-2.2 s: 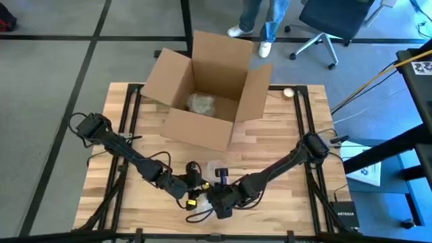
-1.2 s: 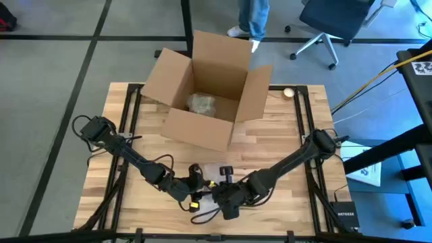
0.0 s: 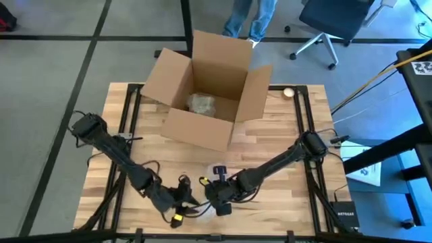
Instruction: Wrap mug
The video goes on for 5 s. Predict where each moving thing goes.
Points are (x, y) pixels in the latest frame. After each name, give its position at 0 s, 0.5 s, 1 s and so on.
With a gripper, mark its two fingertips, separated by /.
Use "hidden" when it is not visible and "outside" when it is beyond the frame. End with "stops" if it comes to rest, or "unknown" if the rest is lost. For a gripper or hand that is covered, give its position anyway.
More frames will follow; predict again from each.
left gripper: (200, 205)/(199, 211) (209, 203)/(206, 212) (212, 199)/(209, 206) (213, 195)/(211, 199) (214, 191)/(213, 194) (214, 188)/(214, 191) (215, 185)/(214, 188) (215, 180)/(214, 184) (214, 173)/(213, 180) (213, 179)/(212, 187) (213, 185)/(211, 195)

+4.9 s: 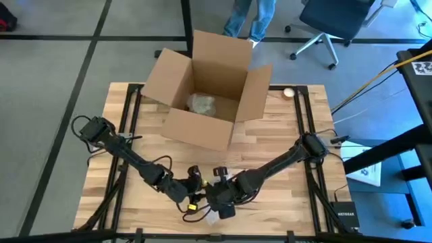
left gripper: (213, 186)/(211, 195) (213, 185)/(211, 195) (213, 184)/(211, 194) (213, 184)/(211, 193) (213, 183)/(211, 192) (214, 184)/(212, 192) (215, 184)/(214, 191) (217, 180)/(217, 188) stops
right gripper: (207, 189)/(209, 195) (207, 187)/(209, 196) (207, 189)/(209, 198) (206, 191)/(209, 199) (206, 192)/(209, 200) (206, 192)/(209, 199) (206, 192)/(208, 199) (207, 191)/(209, 198) (211, 187)/(214, 195) (219, 186)/(221, 194) (226, 185)/(227, 193)

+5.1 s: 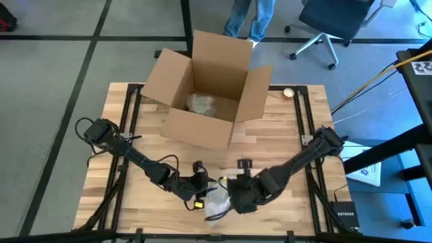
right gripper: (227, 185)/(229, 192) (224, 187)/(225, 194) (220, 190)/(221, 196) (215, 191)/(217, 197) (210, 191)/(212, 198) (205, 192)/(208, 200) (204, 192)/(207, 199) (209, 190)/(211, 196) (210, 188)/(212, 192) (212, 184)/(213, 187) (216, 179)/(218, 183)

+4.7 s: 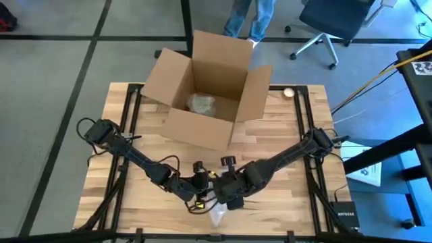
bubble wrap sheet: (218, 197) (217, 198) (217, 197) (217, 197) (219, 197) (222, 198) (225, 199) (229, 201) (233, 193) (220, 137) (208, 81)
mug: (216, 194) (216, 194) (216, 194) (216, 194) (217, 195) (221, 195) (224, 196) (228, 199) (231, 192) (219, 134) (207, 77)
left gripper: (218, 182)/(217, 189) (218, 182)/(217, 189) (217, 182)/(217, 189) (217, 182)/(217, 189) (216, 183)/(216, 190) (213, 190)/(213, 198) (210, 196)/(210, 204) (209, 199)/(208, 207) (205, 201)/(204, 209) (202, 194)/(201, 202) (199, 187)/(198, 196)
right gripper: (213, 182)/(214, 185) (219, 177)/(220, 181) (231, 174)/(232, 180) (229, 178)/(230, 185) (227, 180)/(228, 187) (228, 182)/(229, 188) (227, 184)/(229, 189) (224, 188)/(227, 191) (227, 181)/(230, 184) (220, 127)/(223, 130) (214, 73)/(216, 76)

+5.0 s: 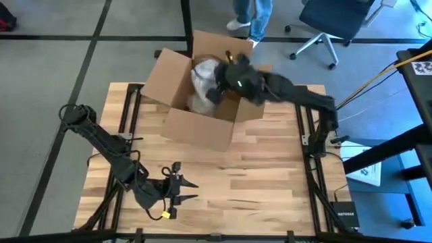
bubble wrap sheet: (208, 81) (211, 89) (214, 96) (219, 103) (225, 107) stops
mug: (207, 77) (210, 86) (213, 95) (218, 102) (223, 109) stops
left gripper: (199, 187)/(198, 196) (199, 187)/(199, 195) (200, 186)/(199, 195) (200, 185)/(199, 194) (200, 183)/(200, 191) (196, 175)/(196, 183) (186, 169)/(186, 176) (176, 165)/(175, 168) (173, 156)/(173, 158) (173, 146)/(173, 147) (173, 144)/(173, 145)
right gripper: (214, 73)/(216, 76) (214, 80)/(216, 83) (213, 87)/(216, 90) (213, 91)/(216, 96) (213, 90)/(217, 100) (219, 95)/(221, 105) (222, 118)/(221, 128) (236, 145)/(235, 152) (240, 145)/(240, 149) (242, 138)/(242, 140) (252, 136)/(252, 137)

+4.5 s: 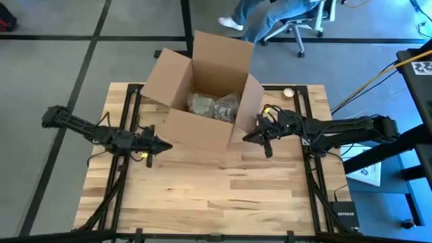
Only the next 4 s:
left gripper: (173, 146)/(173, 147) (173, 144)/(173, 145) (173, 142)/(172, 144) (173, 141)/(173, 143) (174, 141)/(174, 143) (172, 141)/(171, 143) (167, 141)/(167, 142) stops
right gripper: (242, 138)/(242, 140) (252, 136)/(252, 137) (261, 133)/(261, 134) (267, 129)/(267, 131) stops

